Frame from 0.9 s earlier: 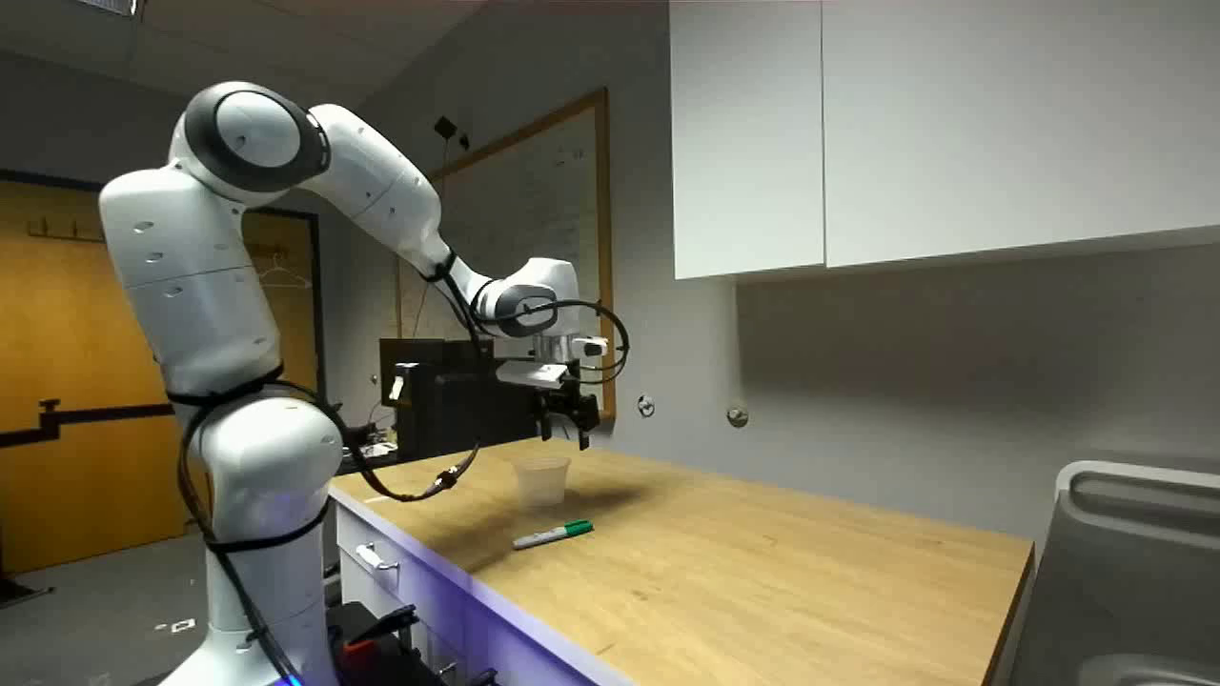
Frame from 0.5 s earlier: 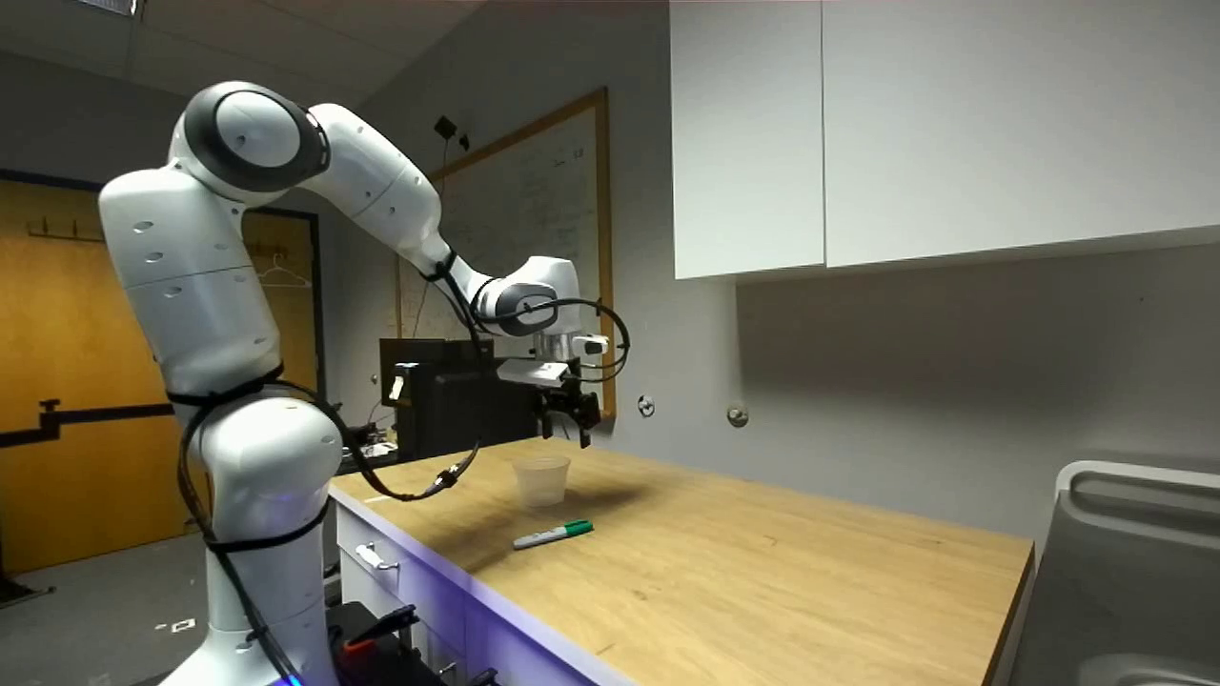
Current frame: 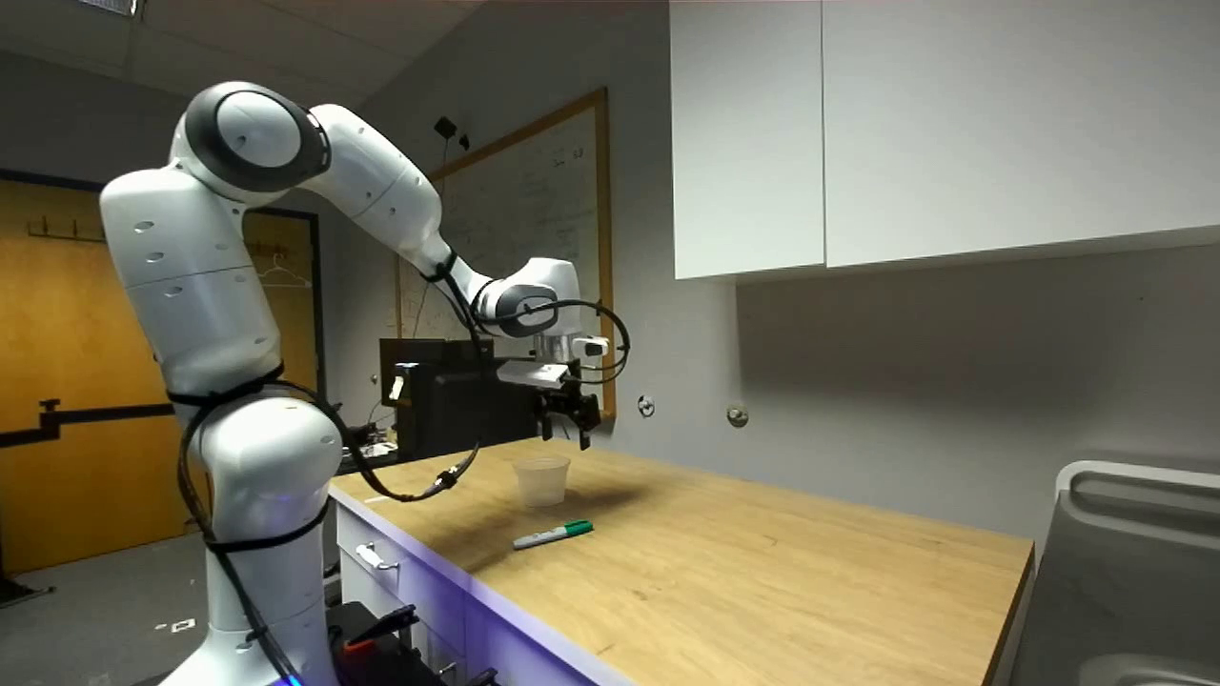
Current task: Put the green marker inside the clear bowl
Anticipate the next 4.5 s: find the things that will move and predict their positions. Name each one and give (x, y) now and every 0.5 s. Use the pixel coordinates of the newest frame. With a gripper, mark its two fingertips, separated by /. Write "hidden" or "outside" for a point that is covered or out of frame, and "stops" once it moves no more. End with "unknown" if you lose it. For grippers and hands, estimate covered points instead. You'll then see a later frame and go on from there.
green marker: (553, 535) (553, 535) (553, 535) (553, 535) (552, 535) (558, 525) (583, 488) (598, 449) (590, 424) (585, 408)
gripper: (584, 446)/(549, 437) (593, 464)/(558, 453) (597, 498)/(565, 481) (576, 537)/(550, 516) (561, 544)/(550, 532) (558, 536)/(553, 531) (593, 488)/(588, 484) (602, 451)/(598, 449) (593, 421)/(588, 419) (584, 416)/(579, 414)

